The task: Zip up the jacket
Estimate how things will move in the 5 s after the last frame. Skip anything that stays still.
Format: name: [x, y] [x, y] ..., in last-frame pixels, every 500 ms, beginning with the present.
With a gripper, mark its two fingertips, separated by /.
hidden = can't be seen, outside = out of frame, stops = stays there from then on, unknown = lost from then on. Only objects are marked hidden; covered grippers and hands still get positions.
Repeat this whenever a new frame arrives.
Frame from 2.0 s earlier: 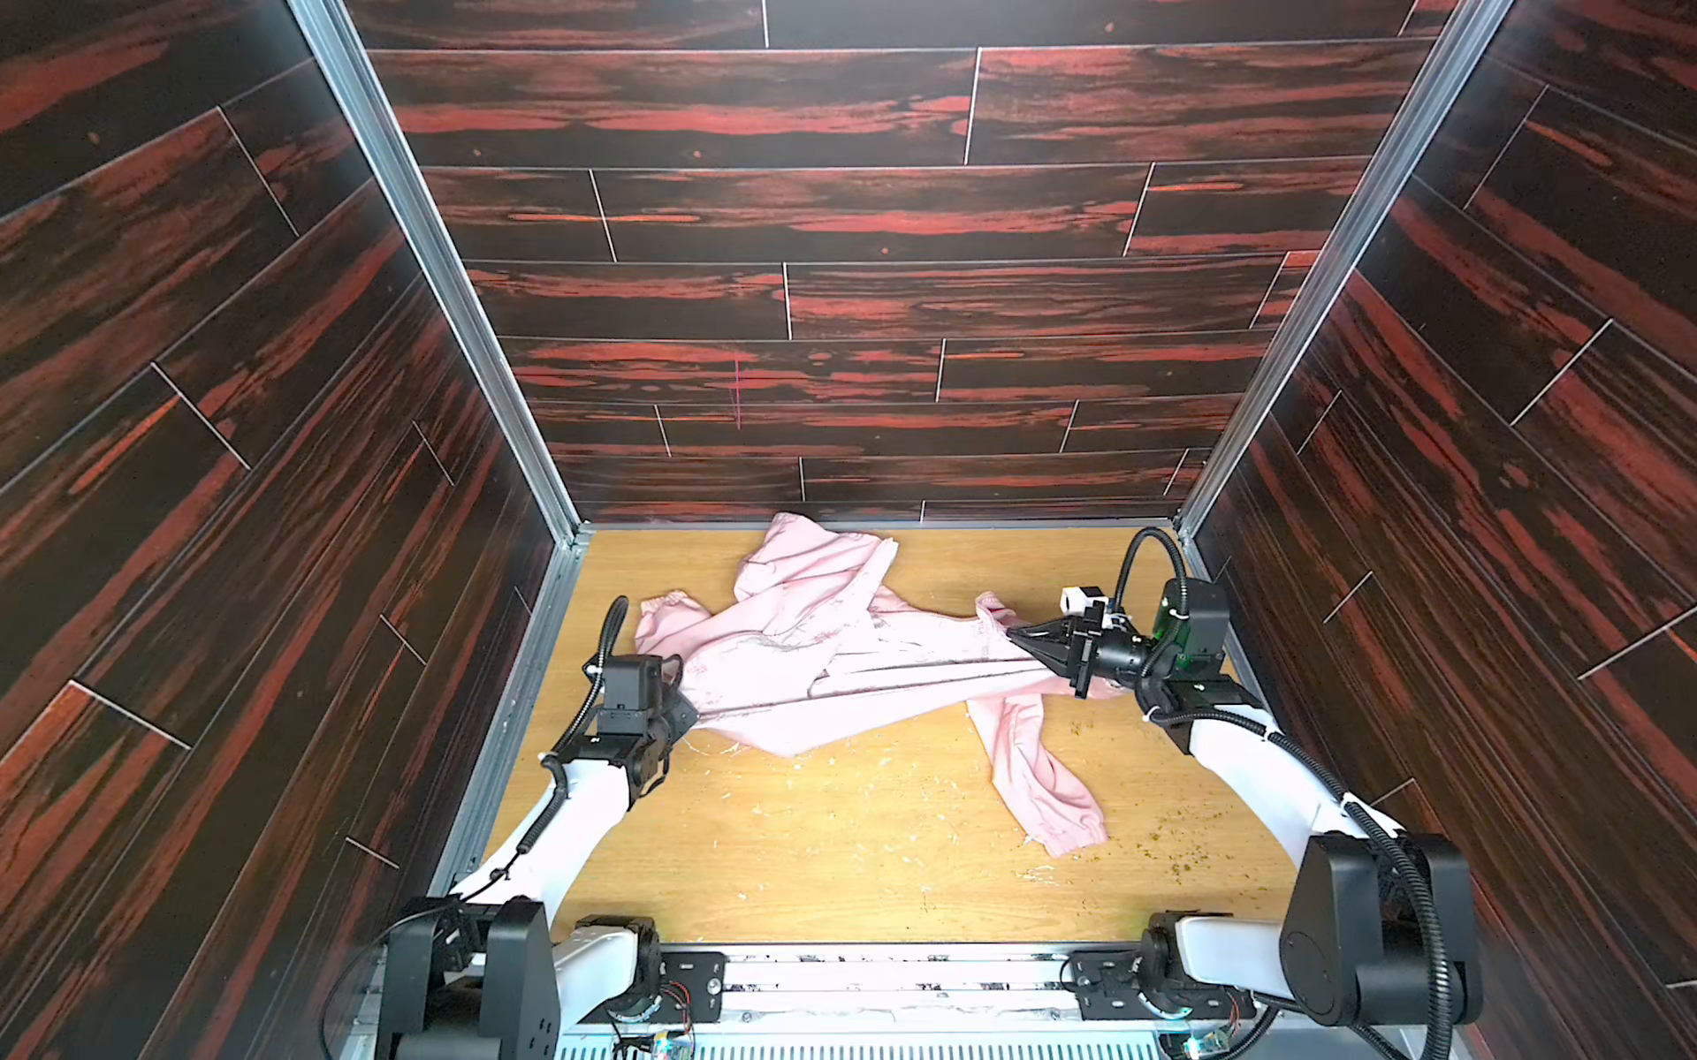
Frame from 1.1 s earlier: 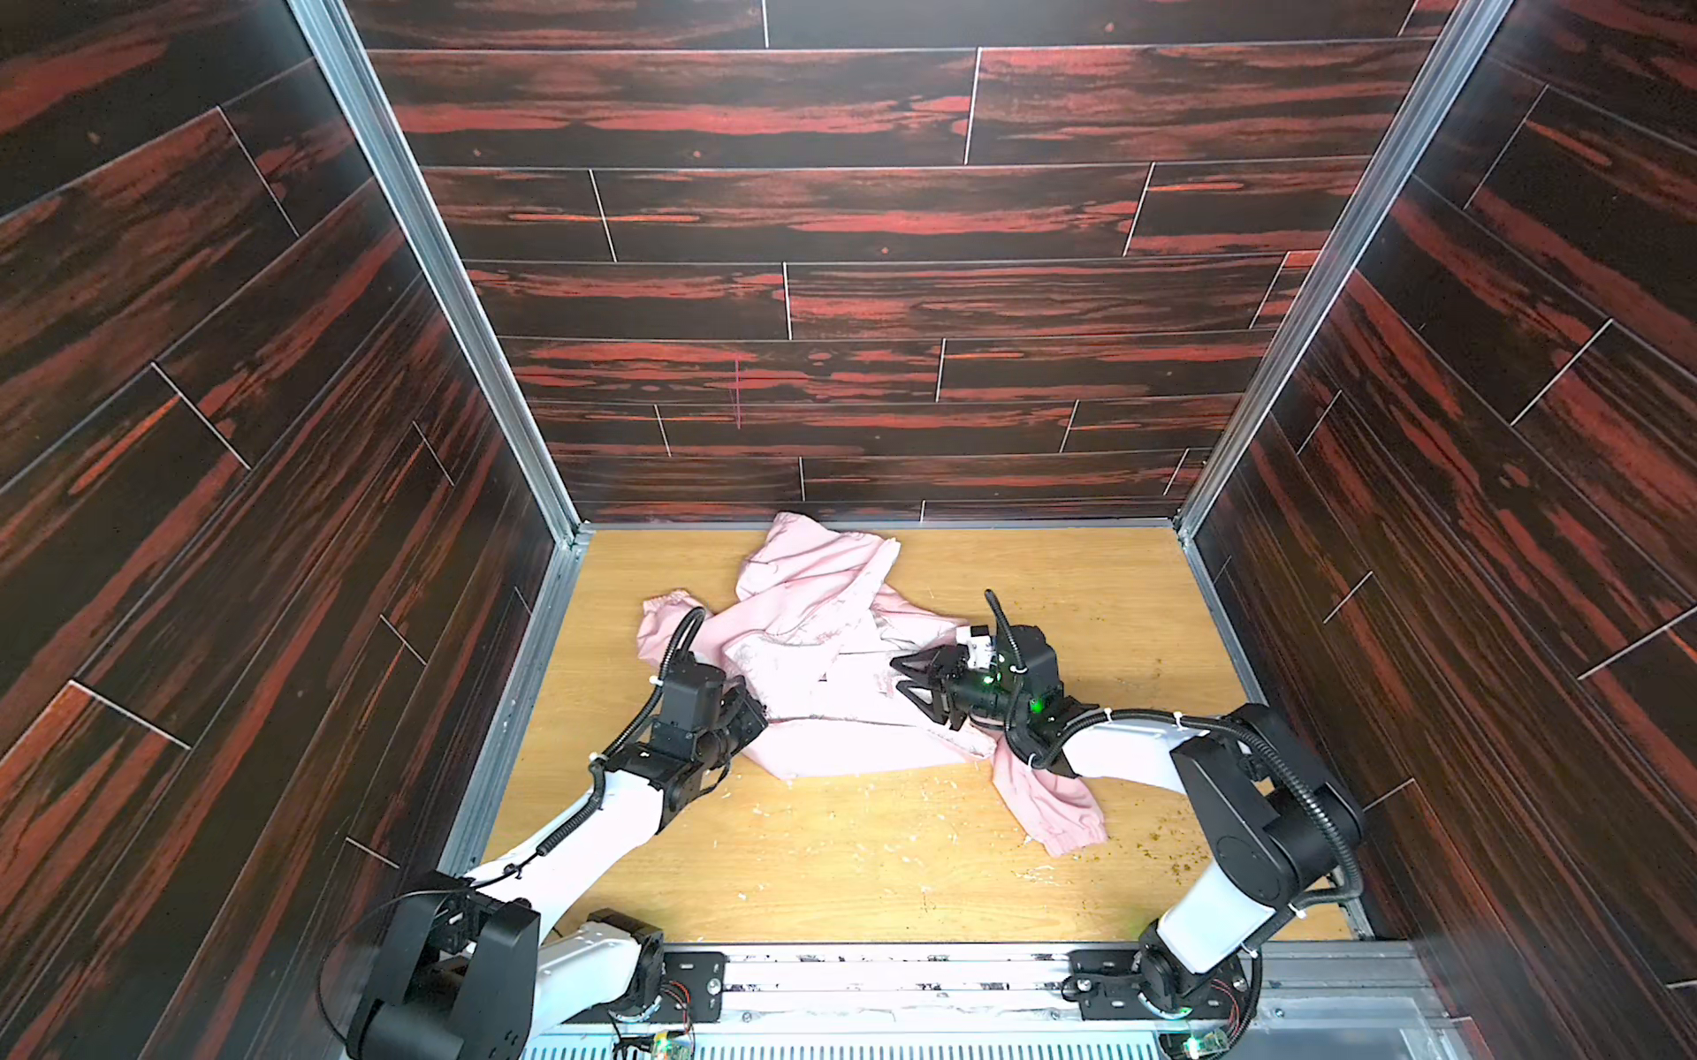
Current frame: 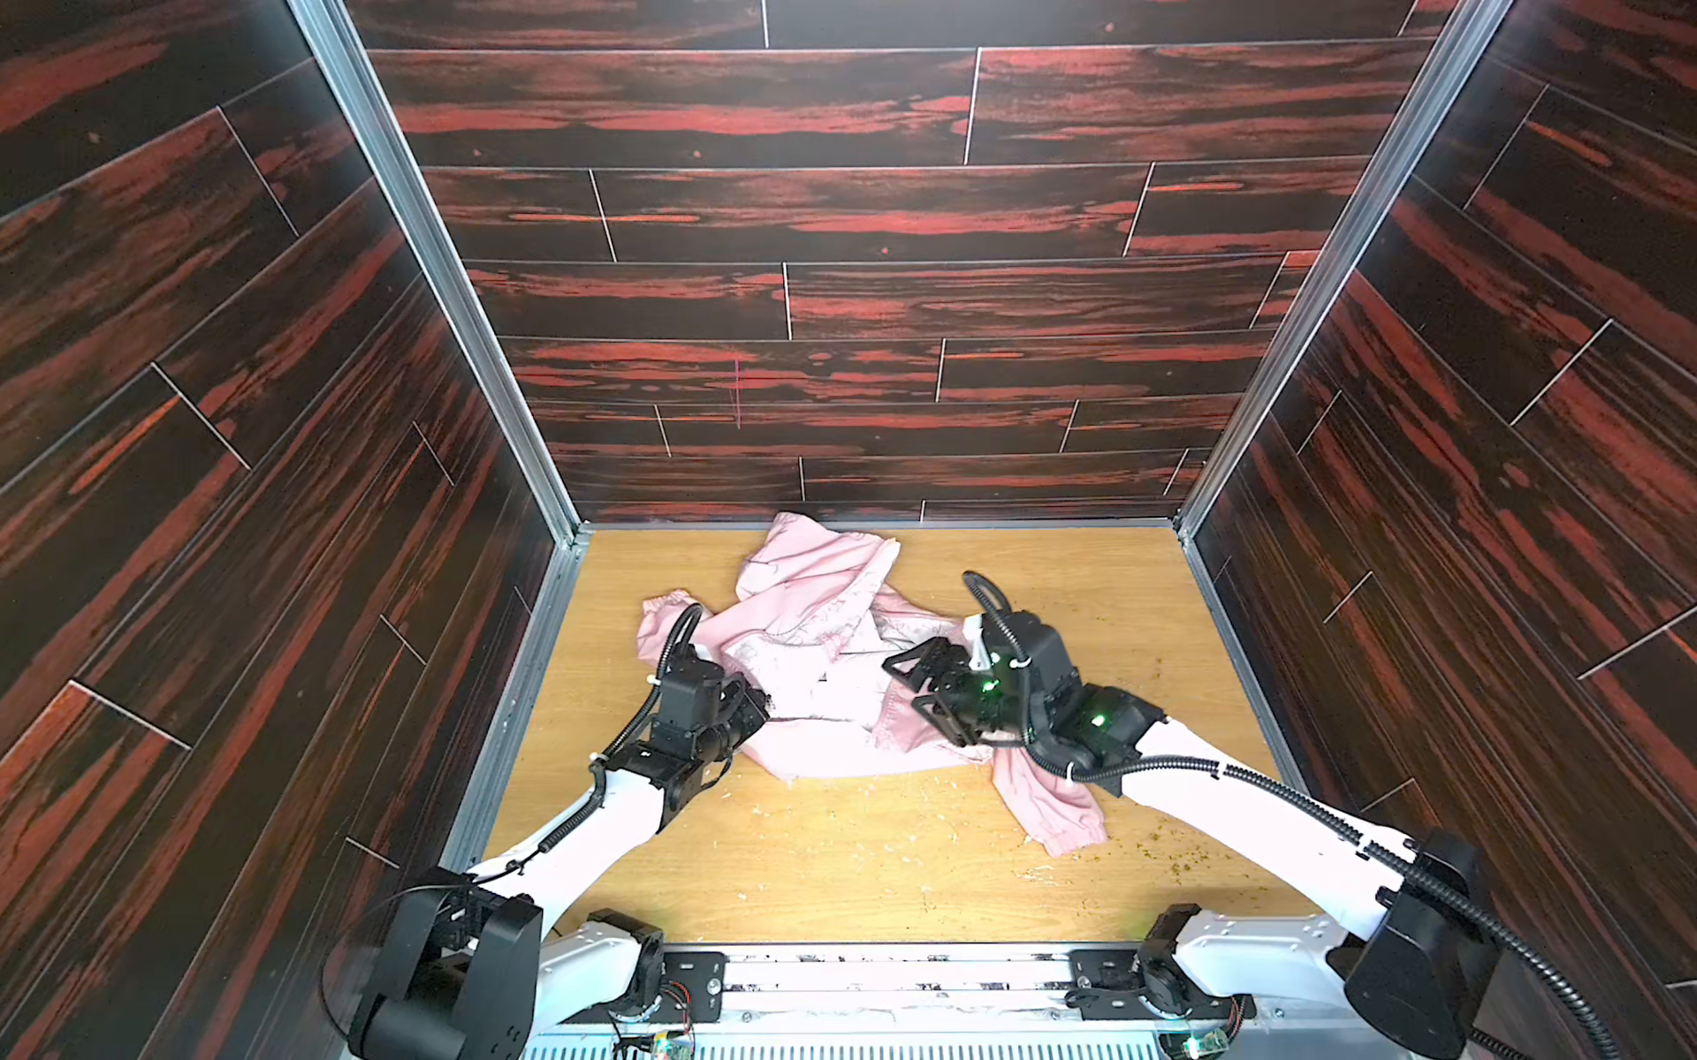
left gripper: [766, 713]/[766, 721] [771, 713]/[771, 720] [777, 713]/[777, 719] [781, 713]/[780, 718] [782, 713]/[780, 718] [782, 714]/[780, 719] [780, 717]/[779, 723] [777, 716]/[777, 721] [780, 688]/[782, 694] [794, 648]/[797, 652] [814, 612]/[817, 615]
right gripper: [883, 665]/[912, 702] [874, 699]/[897, 732] [865, 732]/[882, 761] [863, 749]/[875, 775] [871, 740]/[879, 762] [873, 732]/[879, 746] [875, 727]/[878, 734] [868, 712]/[871, 717] [844, 662]/[847, 668] [861, 644]/[862, 649] [869, 608]/[867, 614]

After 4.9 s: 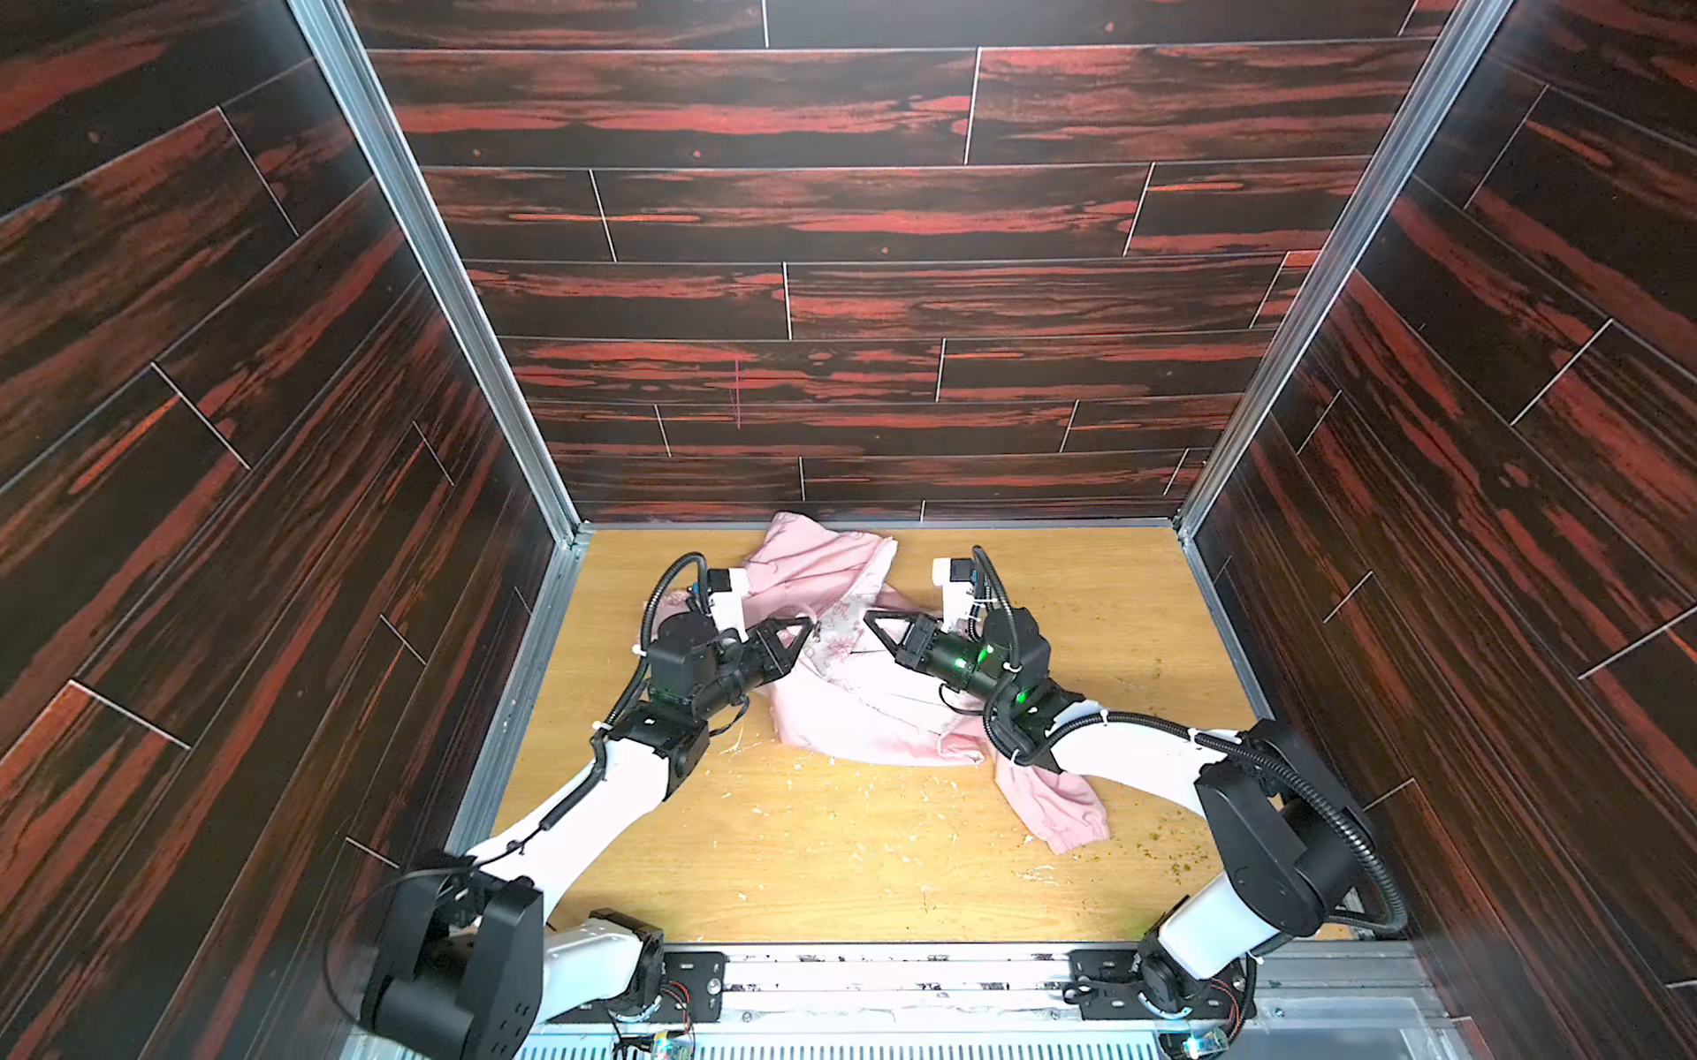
left gripper: [809, 620]/[811, 623] [835, 580]/[838, 586] stops
right gripper: [867, 612]/[864, 617] [878, 594]/[875, 599] [878, 562]/[875, 567] [870, 562]/[867, 567] [870, 562]/[867, 567] [867, 562]/[864, 567] [860, 565]/[858, 571] [854, 570]/[851, 575] [854, 578]/[851, 583] stops

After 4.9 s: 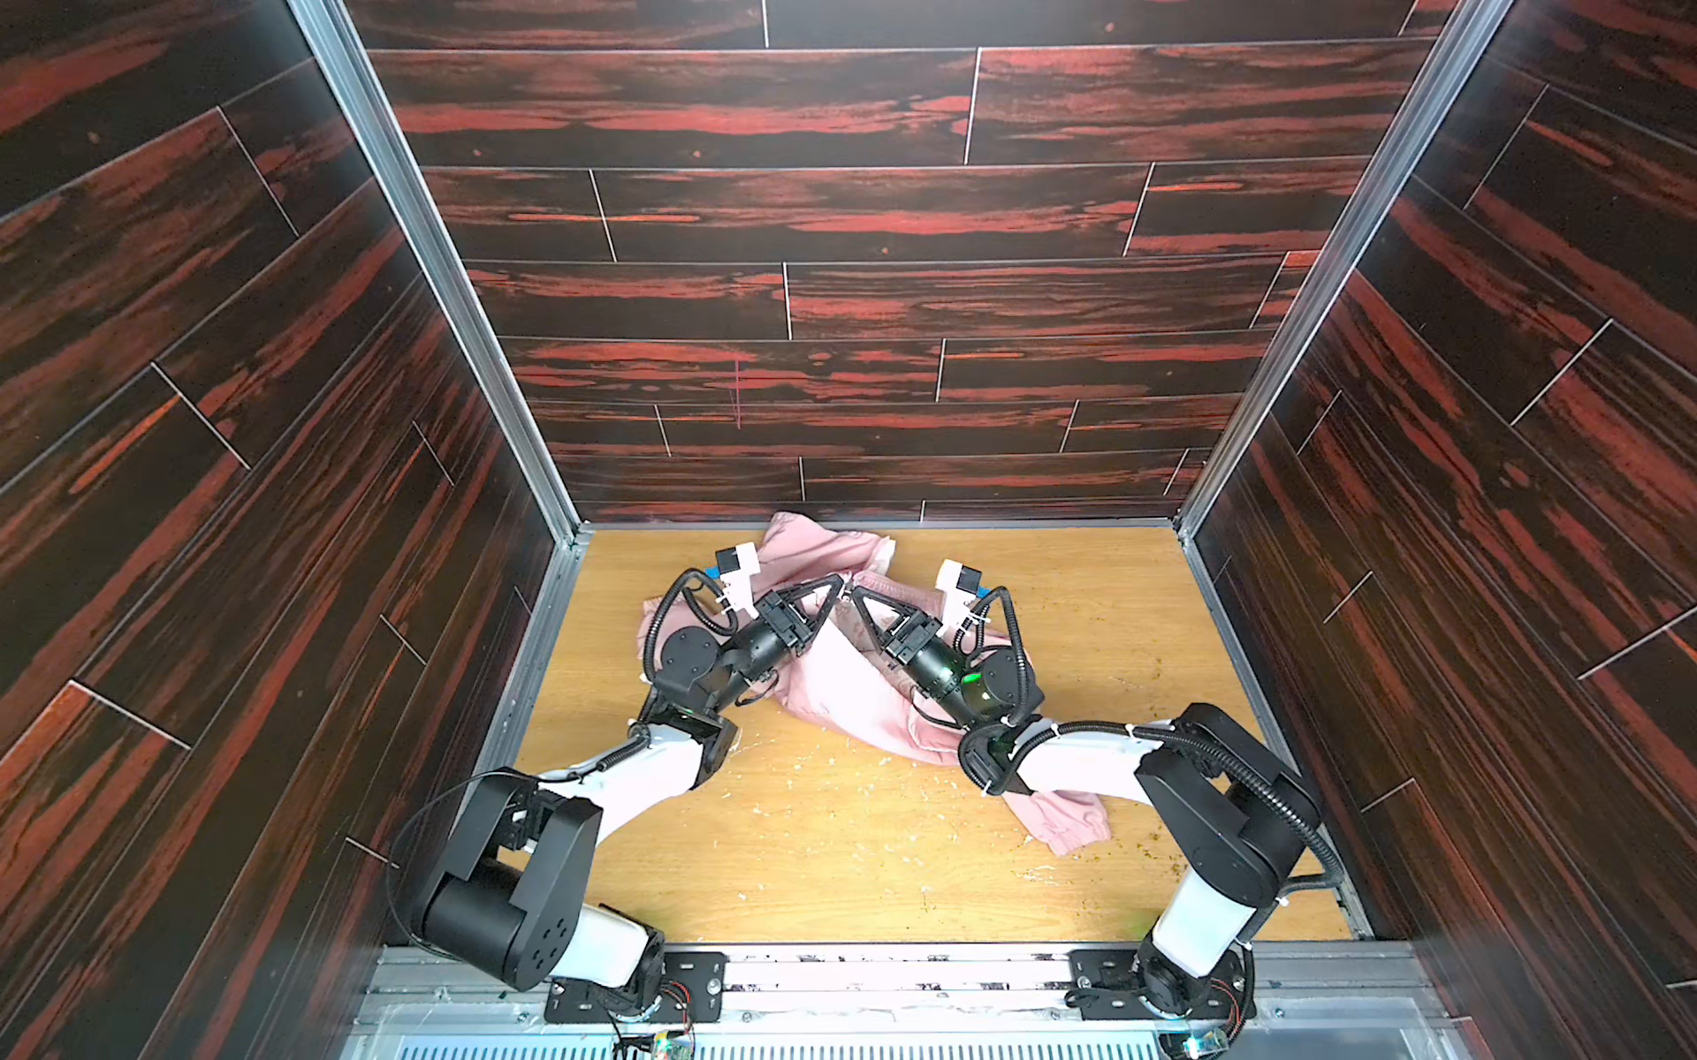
left gripper: [838, 575]/[841, 580] [838, 586]/[841, 591] [827, 570]/[830, 575] [820, 563]/[823, 569] [814, 560]/[817, 565] [809, 556]/[811, 562] [803, 556]/[805, 561] stops
right gripper: [854, 586]/[851, 591] [848, 594]/[846, 599] [841, 575]/[838, 580] [833, 569]/[831, 574] [828, 567]/[825, 572] [822, 564]/[819, 570] [816, 564]/[813, 569] [811, 568]/[809, 573] [807, 571]/[805, 577] [805, 574]/[802, 581] [800, 593]/[798, 601]

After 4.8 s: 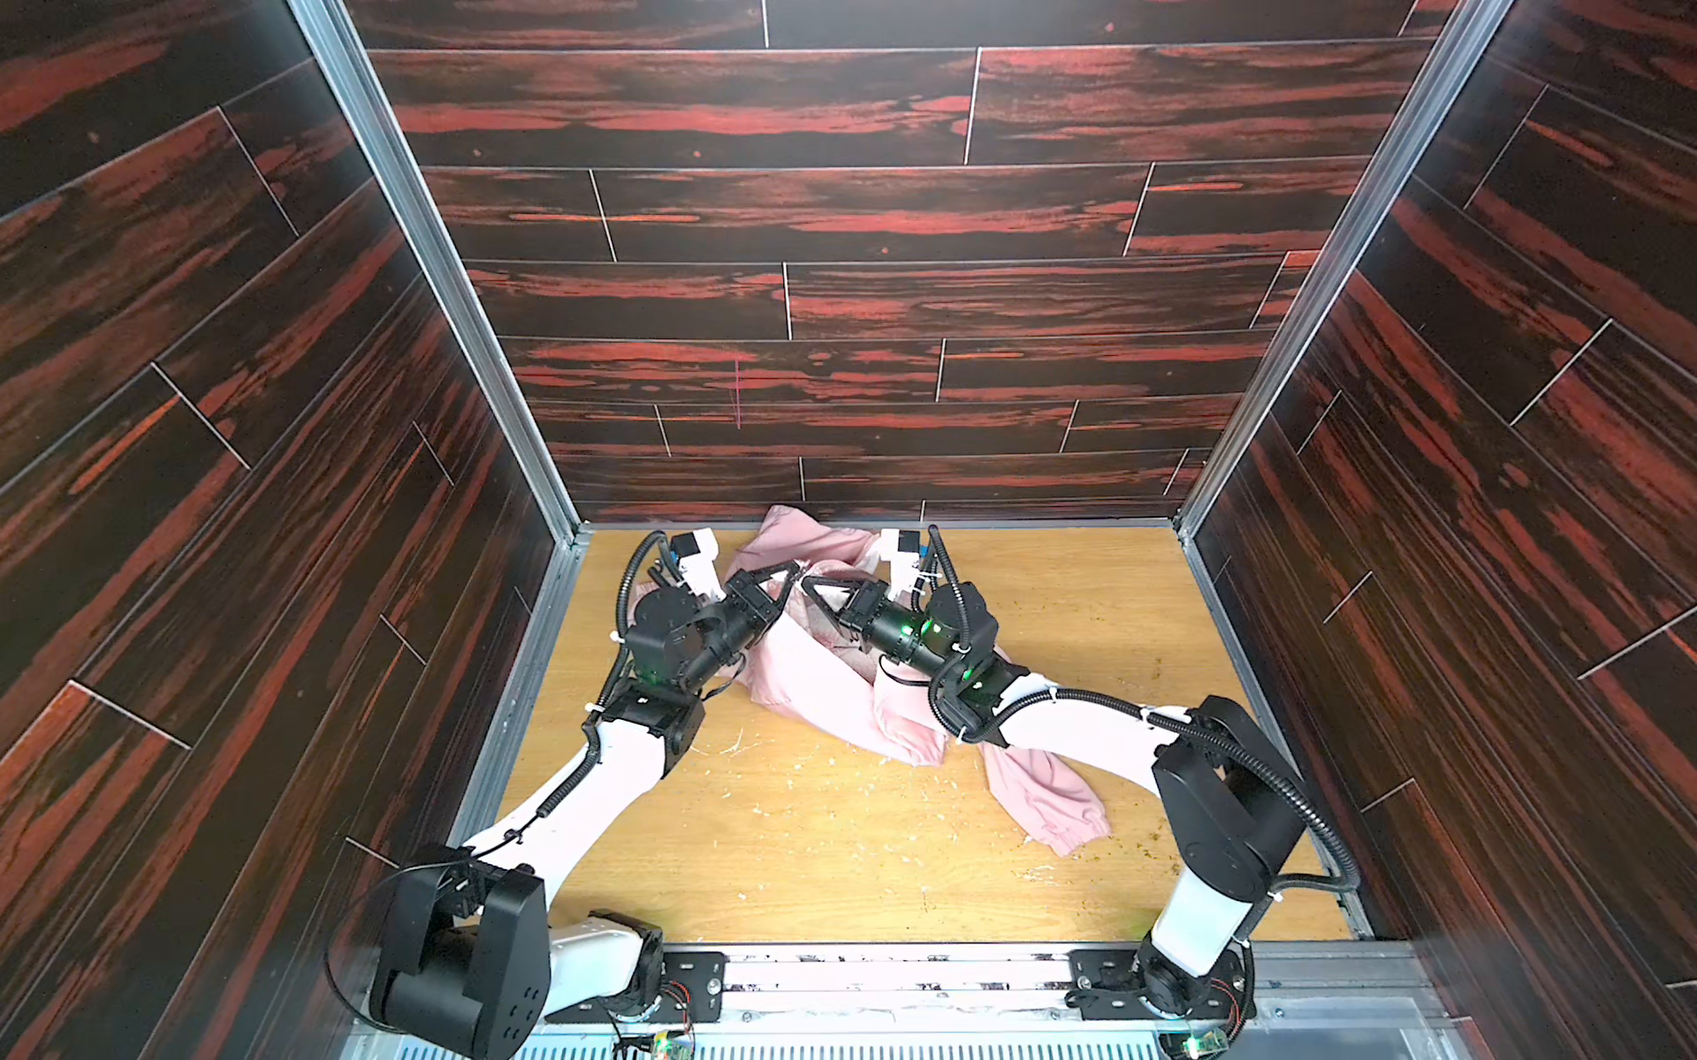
left gripper: [793, 562]/[796, 567] [791, 565]/[794, 570] [788, 567]/[791, 572] [782, 594]/[784, 599] [783, 628]/[785, 633] [786, 641]/[789, 646] [788, 644]/[790, 649] [787, 643]/[789, 648] [785, 641]/[788, 647] [785, 651]/[788, 660] [787, 666]/[795, 677]
right gripper: [803, 575]/[801, 583] [796, 619]/[795, 629] [795, 678]/[796, 688] [830, 674]/[831, 683] [824, 635]/[822, 646] [802, 643]/[800, 654] [790, 660]/[790, 670] [791, 657]/[791, 665] [793, 652]/[793, 660] stops

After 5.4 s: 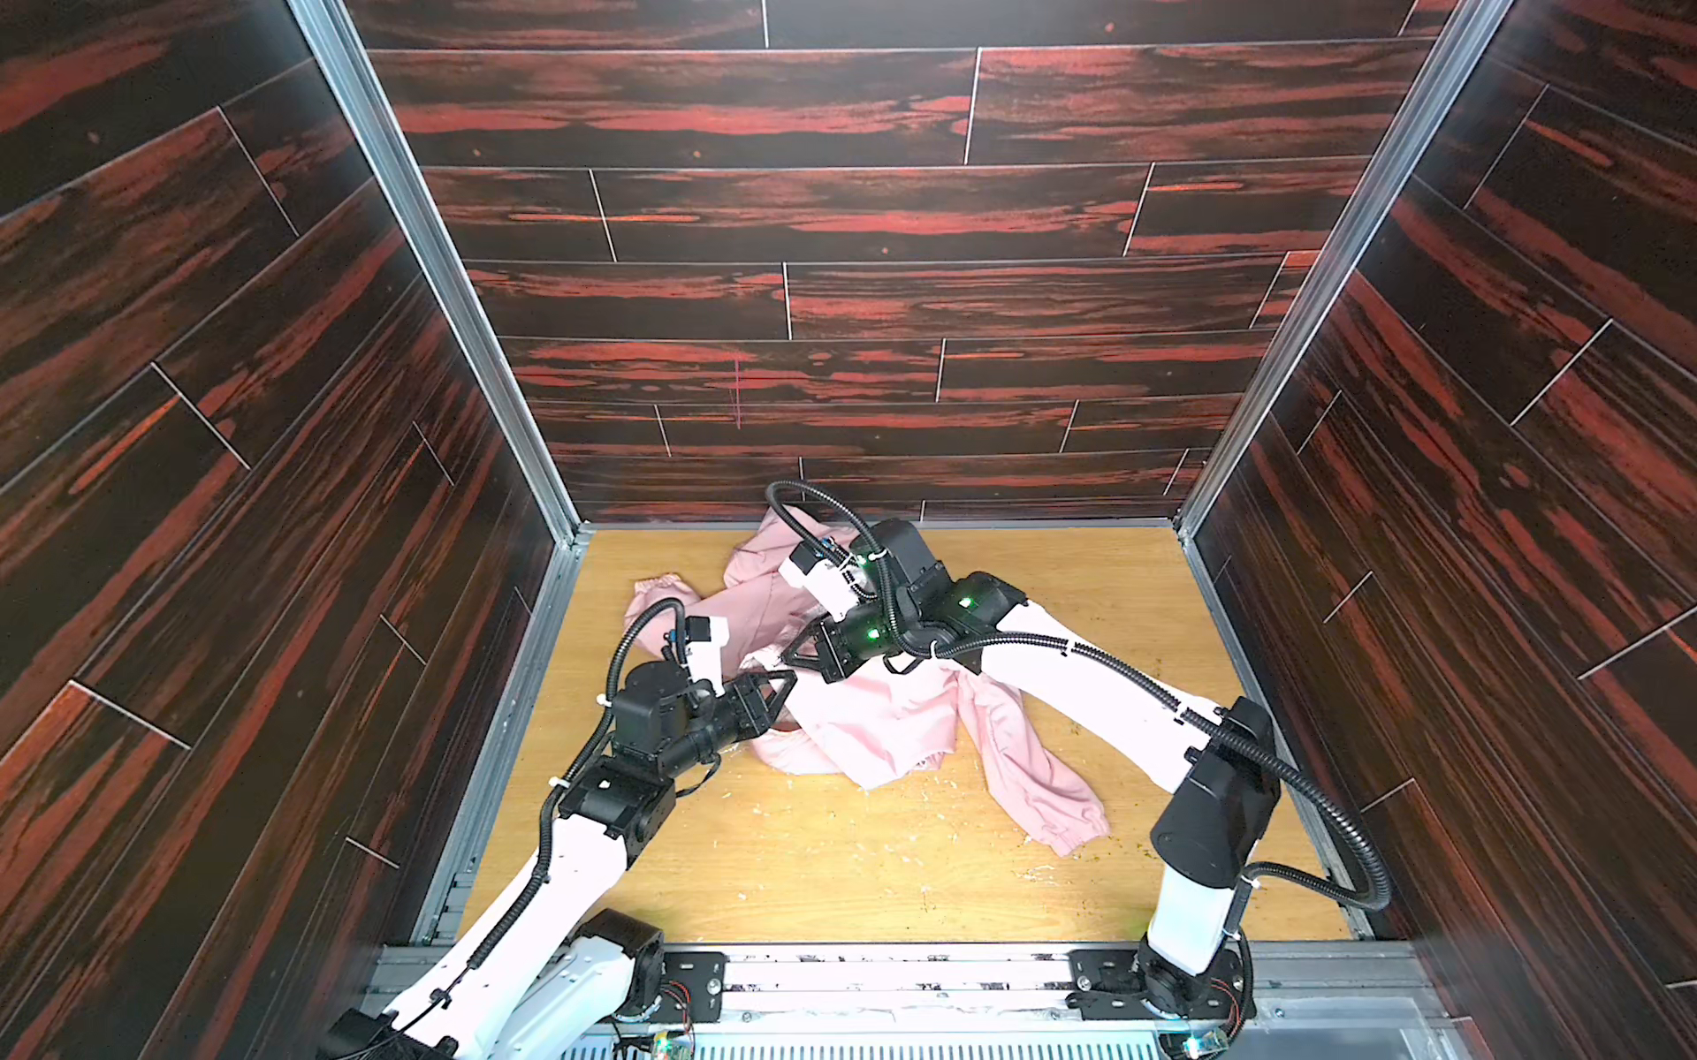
pink hooded jacket: [864, 676] [864, 676] [864, 676] [865, 675] [871, 673] [885, 643] [887, 577] [879, 635] [882, 652] stops
left gripper: [793, 670]/[796, 678] [786, 675]/[788, 681] [779, 677]/[782, 682] [773, 667]/[775, 672] [739, 664]/[742, 670] [704, 589]/[707, 594] [691, 487]/[697, 492] [681, 576]/[698, 604] [652, 582]/[685, 631] [637, 578]/[677, 619] [653, 642]/[691, 649]
right gripper: [782, 652]/[782, 657] [792, 648]/[792, 653] [802, 645]/[802, 650] [811, 647]/[811, 653] [867, 596]/[867, 602] [981, 504]/[981, 509] [1058, 481]/[1058, 487] [1051, 601]/[1054, 610] [1082, 595]/[1099, 582] [1109, 587]/[1135, 550] [1094, 664]/[1112, 626]

